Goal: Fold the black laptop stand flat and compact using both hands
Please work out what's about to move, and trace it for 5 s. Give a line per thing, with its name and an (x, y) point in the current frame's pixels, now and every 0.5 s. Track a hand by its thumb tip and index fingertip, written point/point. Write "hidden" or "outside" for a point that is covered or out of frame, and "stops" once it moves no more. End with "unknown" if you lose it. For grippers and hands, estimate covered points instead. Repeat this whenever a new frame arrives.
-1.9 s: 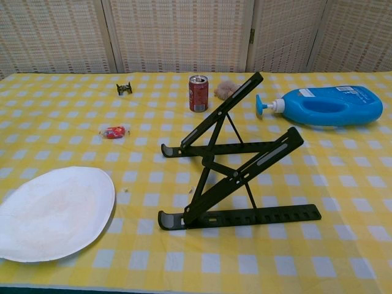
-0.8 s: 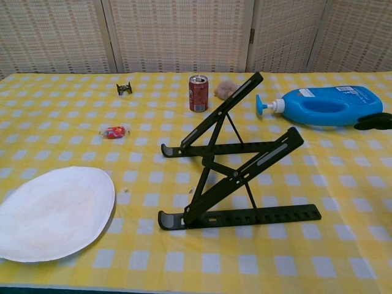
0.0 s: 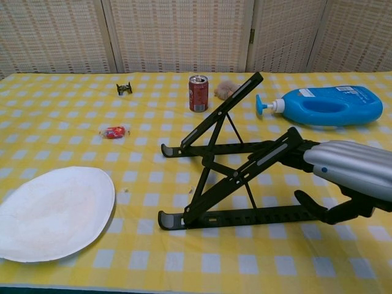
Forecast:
black laptop stand: (232, 168) (211, 162) (206, 162) (203, 163) (205, 164) (205, 165) (200, 165) stops
right robot hand: (296, 193)/(249, 157) (239, 187)/(191, 153) (234, 190)/(184, 158) (238, 201)/(186, 168) (243, 214)/(193, 185) (240, 221)/(192, 200) (221, 233)/(181, 218) (214, 229)/(181, 219) (236, 168)/(197, 148) (225, 152)/(192, 135) (210, 147)/(182, 132)

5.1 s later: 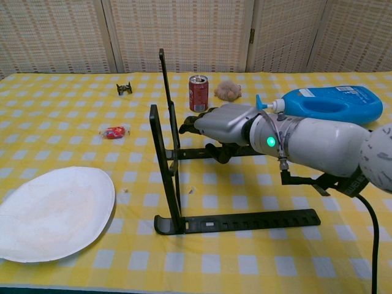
black laptop stand: (200, 165) (194, 166) (192, 166) (192, 166) (192, 166) (190, 167) (193, 166) (204, 170) (226, 185) stops
right robot hand: (207, 146)/(180, 132) (198, 153)/(168, 136) (211, 130)/(171, 112) (223, 111)/(160, 86) (211, 118)/(129, 90) (182, 121)/(97, 94) (178, 117)/(91, 91) (213, 100)/(137, 80) (292, 60)/(211, 36) (298, 123)/(228, 99) (278, 135)/(235, 119)

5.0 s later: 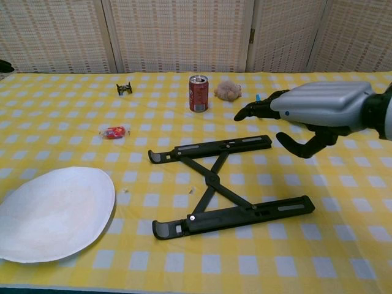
black laptop stand: (226, 186) (226, 186) (226, 186) (217, 211) (217, 211) (217, 211) (217, 211) (208, 206) (190, 197) (183, 192) (183, 192)
white paper plate: (53, 214) (53, 214) (53, 214) (53, 216) (53, 216) (53, 216) (53, 216) (51, 217) (44, 220) (38, 222) (38, 222)
left robot hand: (0, 144)/(12, 69) outside outside outside outside (17, 147)/(48, 69) (44, 146)/(87, 68) (44, 153)/(86, 78) (43, 153)/(84, 80) (56, 139)/(86, 85) (90, 130)/(99, 105)
right robot hand: (278, 135)/(235, 119) (252, 138)/(225, 126) (236, 147)/(213, 140) (219, 164)/(190, 155) (233, 163)/(197, 131) (289, 203)/(232, 155) (313, 232)/(252, 182) (291, 223)/(236, 175) (269, 198)/(218, 153) (267, 181)/(221, 144) (271, 183)/(244, 160)

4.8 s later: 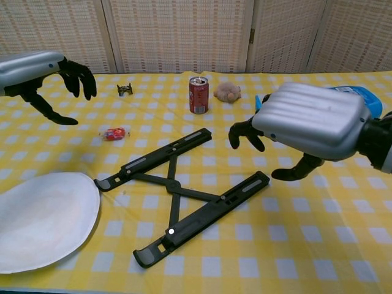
black laptop stand: (183, 192) (183, 192) (183, 192) (183, 194) (184, 194) (184, 194) (184, 195) (183, 197) (176, 203) (172, 204) (170, 206)
white paper plate: (38, 222) (38, 222) (38, 222) (38, 222) (38, 222) (38, 222) (37, 223) (33, 228) (22, 238) (27, 235) (31, 233)
left robot hand: (77, 123)/(94, 95) (111, 140)/(108, 121) (119, 156)/(118, 138) (128, 160)/(125, 144) (130, 162)/(127, 145) (131, 161)/(130, 143) (133, 161)/(133, 144) (133, 166)/(134, 149) (133, 174)/(136, 156) (141, 180)/(143, 162) (142, 176)/(147, 157)
right robot hand: (273, 175)/(235, 147) (269, 195)/(258, 181) (268, 207)/(257, 194) (259, 207)/(248, 194) (253, 208)/(243, 194) (250, 207)/(240, 195) (248, 204)/(238, 193) (245, 200)/(235, 191) (234, 197)/(224, 190) (224, 196)/(215, 188) (217, 197)/(202, 184)

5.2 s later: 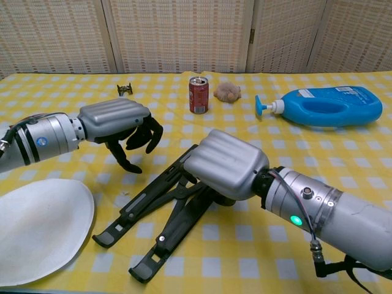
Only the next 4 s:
black laptop stand: (170, 207) (170, 207) (170, 207) (170, 207) (168, 204) (170, 200) (175, 198) stops
left robot hand: (141, 171)/(148, 152) (113, 139)/(131, 111) (98, 138)/(119, 105) (94, 140)/(115, 107) (89, 143)/(111, 109) (87, 145)/(110, 109) (87, 143)/(112, 105) (75, 130)/(98, 85) (58, 113)/(77, 62)
right robot hand: (214, 198)/(195, 182) (228, 207)/(167, 170) (214, 217)/(154, 186) (207, 214)/(147, 183) (200, 208)/(142, 177) (198, 199)/(144, 172) (204, 192)/(150, 167) (218, 177)/(161, 137) (233, 152)/(180, 100)

